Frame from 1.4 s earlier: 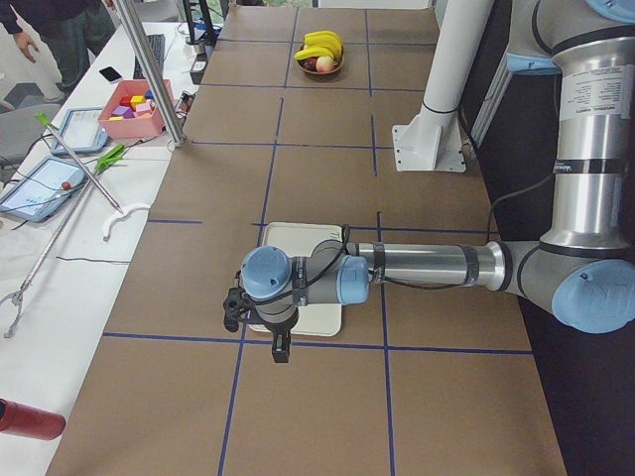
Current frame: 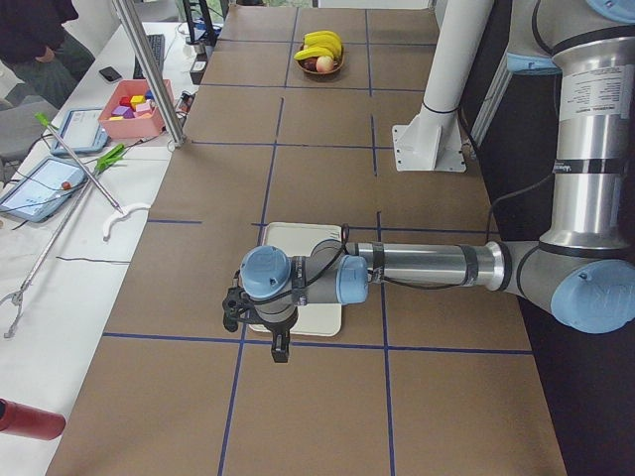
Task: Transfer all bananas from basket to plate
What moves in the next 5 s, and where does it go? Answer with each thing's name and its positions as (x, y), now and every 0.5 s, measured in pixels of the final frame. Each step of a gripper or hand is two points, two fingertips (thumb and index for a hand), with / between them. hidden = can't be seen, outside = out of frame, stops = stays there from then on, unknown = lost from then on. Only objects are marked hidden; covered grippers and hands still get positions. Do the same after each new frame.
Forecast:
black smartphone: (110, 73) (110, 73) (110, 73) (110, 73) (115, 68) (120, 62) stops
hand on the left: (48, 59)/(42, 61) (63, 63)/(60, 66) (78, 67)/(78, 70) (93, 71)/(96, 74) (104, 68)/(109, 69) (114, 64)/(121, 63) (120, 62)/(127, 61) (116, 63)/(122, 66) stops
hand on the right: outside outside outside (82, 61)/(92, 61) (96, 59)/(106, 58) (112, 56)/(122, 54) (122, 54)/(132, 52) stops
robot's right gripper: outside outside outside outside outside (328, 5)/outside (335, 20)/(334, 14) (334, 26)/(334, 20) (330, 30)/(330, 26) stops

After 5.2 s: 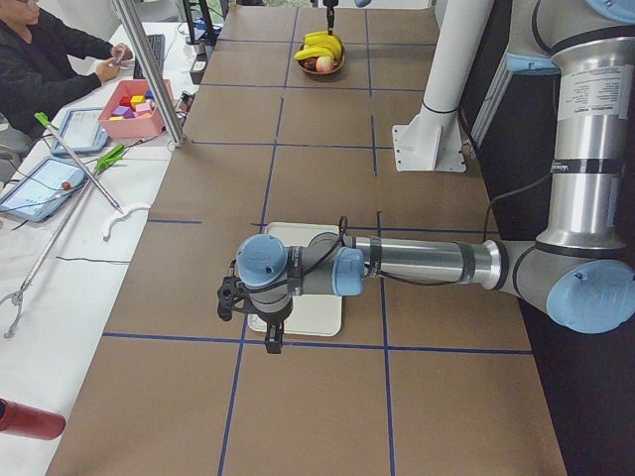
yellow banana: (326, 38) (326, 37) (326, 36) (327, 31) (329, 22) (330, 12) (321, 17) (310, 25) (300, 33) (310, 54) (321, 75)
robot's left gripper: (278, 345)/(282, 308) (278, 345)/(282, 308) (278, 344)/(281, 307) (277, 344)/(281, 307) (277, 344)/(281, 307) (278, 342)/(282, 305) (280, 342)/(283, 305) (271, 322)/(273, 286) (257, 269)/(256, 236) (260, 206)/(257, 177) (273, 151)/(268, 124)
robot's right gripper: (331, 36)/(331, 31) (332, 37)/(331, 33) (332, 37)/(332, 34) (331, 37)/(330, 34) (333, 29)/(333, 27) (337, 16)/(336, 14) outside outside (307, 33)/(306, 32) (318, 74)/(318, 73) (330, 89)/(330, 88)

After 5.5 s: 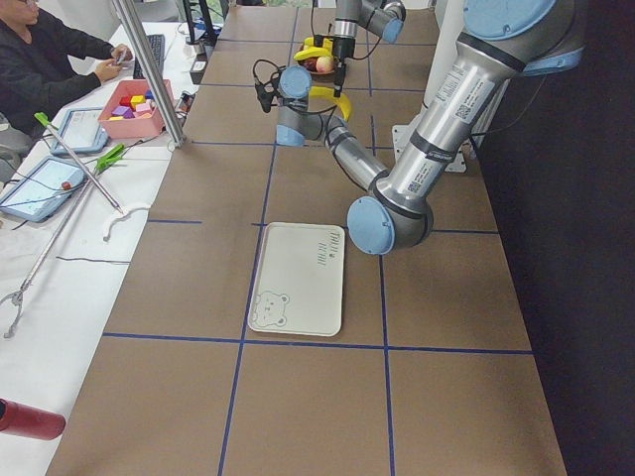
yellow banana: (331, 97) (332, 98) (332, 98) (332, 98) (326, 103) (314, 111) (303, 119) (300, 170) (299, 235) (298, 274) (298, 285)
robot's left gripper: (288, 109)/(280, 83) (301, 103)/(293, 78) (312, 104)/(307, 79) (315, 104)/(311, 82) (316, 96)/(314, 86) (315, 97)/(314, 88) (297, 111)/(294, 103) (275, 167)/(273, 159) (275, 242)/(274, 233) (286, 277)/(285, 268) (285, 292)/(283, 283)
robot's right gripper: (336, 97)/(337, 96) (338, 97)/(338, 97) (338, 97)/(338, 96) (338, 97)/(338, 96) (337, 97)/(337, 96) (335, 92)/(337, 90) (340, 77)/(341, 77) (330, 69)/(331, 67) (320, 66)/(320, 59) stops

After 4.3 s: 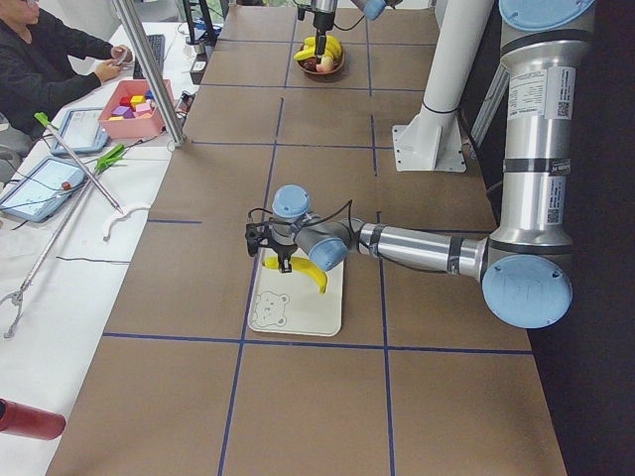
yellow banana: (299, 268) (298, 280) (297, 291) (297, 303) stops
robot's left gripper: (281, 266)/(280, 257) (286, 285)/(285, 276) (284, 297)/(283, 288) (285, 304)/(283, 280) (286, 289)/(284, 262) (285, 270)/(283, 243) (285, 254)/(280, 227) (284, 250)/(279, 223) stops
robot's right gripper: (318, 64)/(317, 57) (318, 64)/(317, 56) (318, 64)/(316, 56) (315, 58)/(315, 50) (314, 51)/(312, 42) (318, 33)/(315, 24) (328, 23)/(324, 16) (330, 32)/(327, 28) (331, 36)/(329, 32) (333, 42)/(331, 38) (333, 44)/(331, 39)

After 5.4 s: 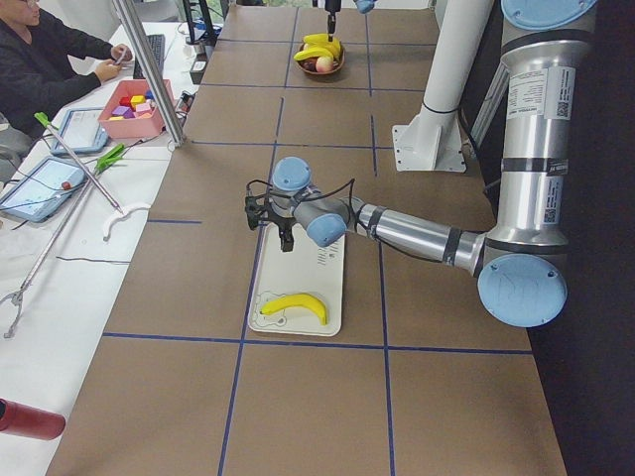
yellow banana: (325, 42) (326, 30) (326, 19) (320, 25) (309, 50) (315, 73) (326, 95) (330, 97) stops
robot's left gripper: (284, 248)/(279, 221) (284, 246)/(280, 219) (284, 243)/(280, 215) (286, 236)/(281, 209) (284, 214)/(278, 188) (289, 169)/(282, 143) (313, 127)/(305, 101) (318, 108)/(312, 83) (318, 102)/(313, 79) (319, 96)/(316, 86) (318, 97)/(315, 87)
robot's right gripper: (331, 42)/(330, 40) (330, 32)/(329, 30) (333, 21)/(332, 21) (326, 11)/(325, 11) (313, 46)/(312, 45) (327, 85)/(327, 85) (333, 93)/(332, 93) (337, 94)/(336, 95) (341, 95)/(339, 96) (341, 95)/(339, 96) (342, 89)/(338, 91)

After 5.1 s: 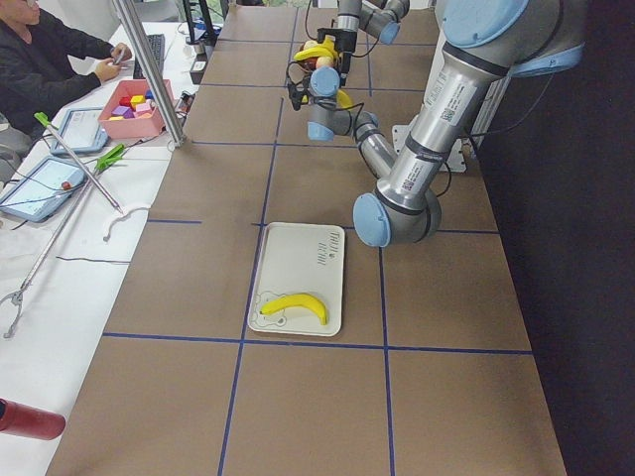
yellow banana: (331, 97) (318, 142) (305, 187) (302, 224) (303, 257) (299, 275) (297, 283) stops
robot's left gripper: (317, 99)/(314, 89) (293, 127)/(291, 118) (289, 210)/(288, 200) (291, 255)/(289, 246) (289, 266)/(286, 258) (284, 281)/(281, 268) (283, 275)/(280, 252) (287, 246)/(282, 222) (286, 227)/(280, 204) (286, 223)/(280, 200) (286, 221)/(280, 198)
robot's right gripper: (342, 87)/(338, 89) (329, 74)/(329, 72) (317, 59)/(313, 50) (311, 45)/(308, 36) (309, 41)/(306, 32) (308, 38)/(305, 29) (307, 34)/(304, 25) (319, 24)/(315, 17) (326, 31)/(324, 22) (331, 41)/(329, 32) (331, 46)/(329, 36)

